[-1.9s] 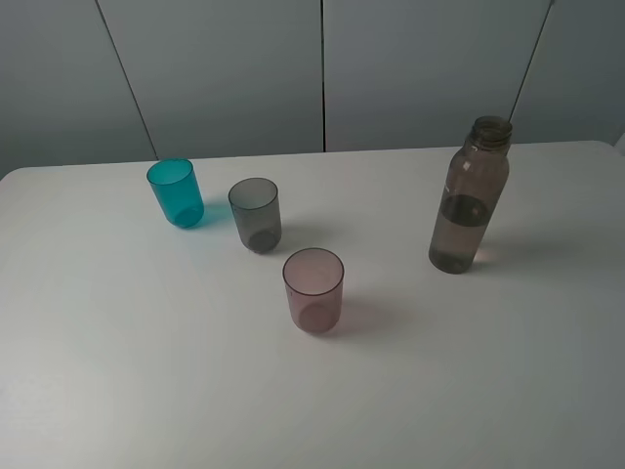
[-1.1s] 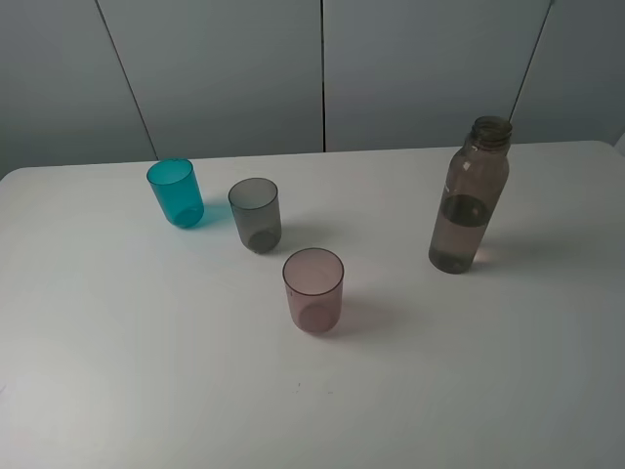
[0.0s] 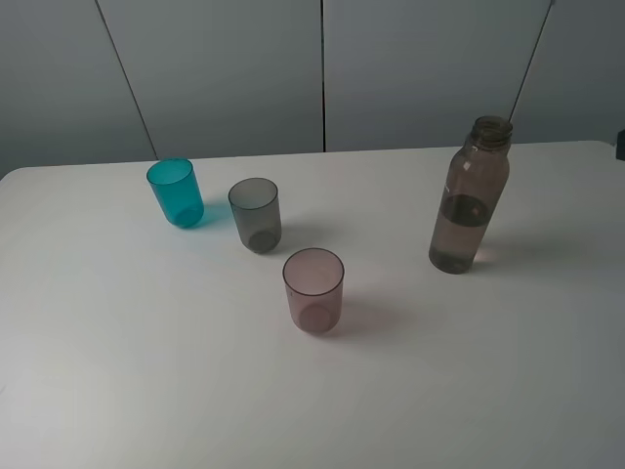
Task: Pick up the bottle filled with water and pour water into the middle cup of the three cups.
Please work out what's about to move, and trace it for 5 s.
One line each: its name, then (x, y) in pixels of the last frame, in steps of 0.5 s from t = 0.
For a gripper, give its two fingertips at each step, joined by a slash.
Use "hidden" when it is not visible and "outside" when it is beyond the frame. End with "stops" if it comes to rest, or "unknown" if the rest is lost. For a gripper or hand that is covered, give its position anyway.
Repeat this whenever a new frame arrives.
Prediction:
black robot gripper: outside (495, 218)/(500, 209) (477, 226)/(502, 216) (458, 234)/(504, 223) (443, 239)/(505, 227) (438, 232)/(499, 222) (433, 225)/(494, 217) (430, 217)/(491, 211) (428, 214)/(490, 209) (426, 214)/(488, 209) (430, 209)/(483, 206)

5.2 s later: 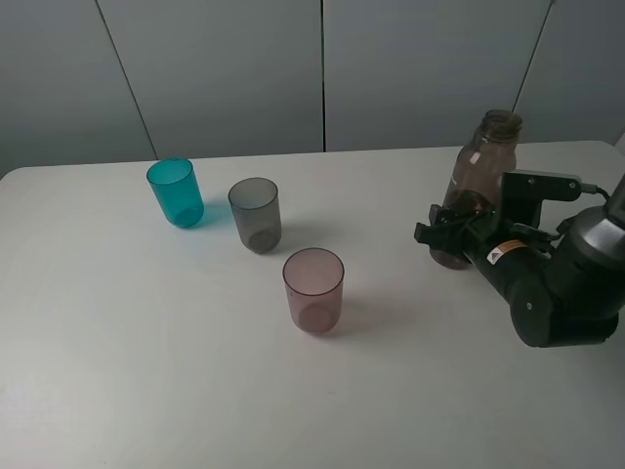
smoky brown transparent bottle: (474, 192) (473, 192) (472, 170) (450, 110) (397, 65) (346, 66) (311, 89) (295, 117) (294, 130) (296, 142) (299, 141)
black robot gripper: (434, 208)/(481, 205) (433, 208)/(480, 205) (429, 190)/(477, 185) (407, 139)/(457, 133) (363, 100)/(411, 91) (322, 105)/(366, 90) (296, 123)/(335, 103) (288, 143)/(320, 117) (294, 154)/(318, 121) (305, 161)/(317, 122) (313, 155)/(317, 115)

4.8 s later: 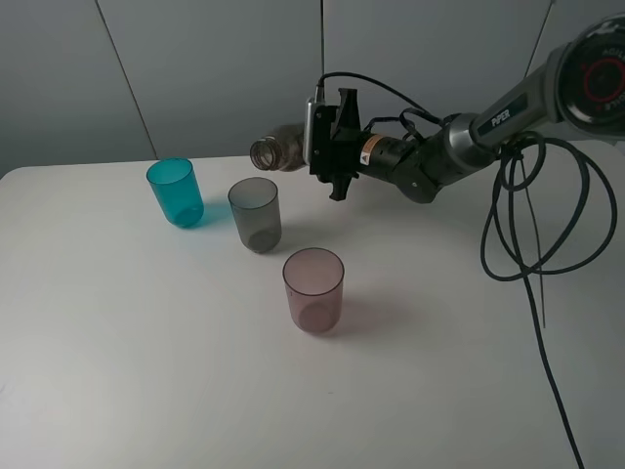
smoky brown transparent bottle: (299, 145) (299, 136) (298, 136) (297, 136) (296, 137) (296, 136) (297, 134) (297, 133) stops
black robot gripper: (312, 160)/(317, 119) (315, 148)/(316, 108) (317, 145)/(313, 106) (319, 141)/(311, 103) (321, 138)/(308, 101) (322, 136)/(307, 99) (322, 134)/(306, 98) (322, 131)/(305, 97) (323, 129)/(304, 95) (323, 126)/(303, 93) (323, 123)/(301, 90)

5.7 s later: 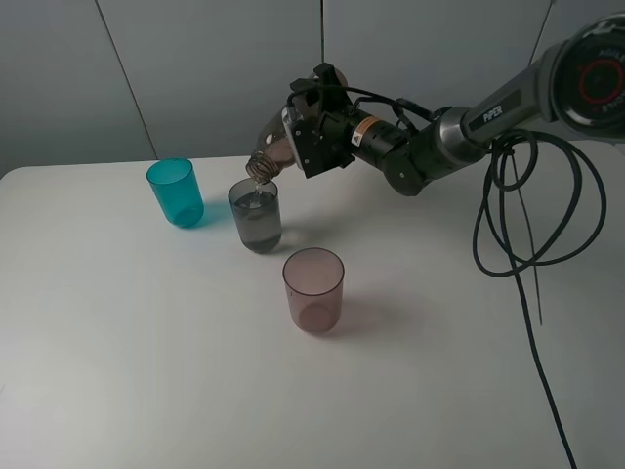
smoky brown transparent bottle: (297, 125) (297, 123) (297, 121) (297, 119) (295, 120) (290, 124) (296, 93) (363, 59) (457, 60) (485, 93) (469, 120)
black robot gripper: (323, 118)/(298, 86) (324, 114)/(297, 83) (324, 110)/(295, 80) (324, 108)/(294, 78) (322, 112)/(296, 80) (314, 128)/(305, 90) (301, 120)/(322, 89) (344, 95)/(386, 80) (422, 89)/(470, 84) (446, 119)/(493, 116) (434, 143)/(477, 140)

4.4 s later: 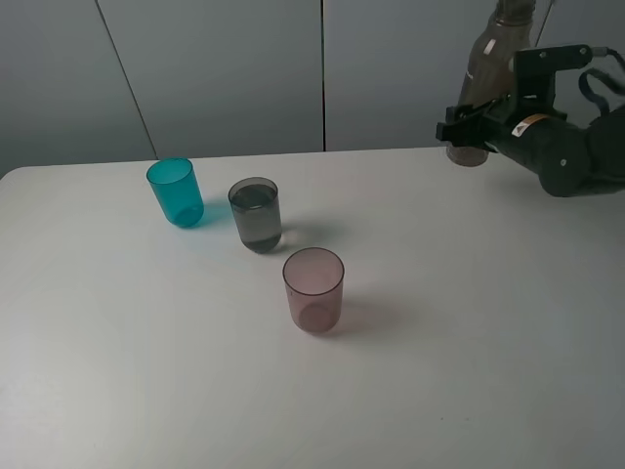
smoky brown transparent bottle: (490, 83) (471, 118) (466, 127) (462, 136) stops
black robot gripper: (450, 110)/(499, 107) (434, 141)/(478, 138) (432, 148)/(475, 146) (430, 155)/(472, 153) (429, 158)/(472, 155) (427, 162)/(476, 156) (427, 166)/(478, 159) (428, 169)/(479, 161) (447, 173)/(486, 164) (465, 177)/(493, 166) outside

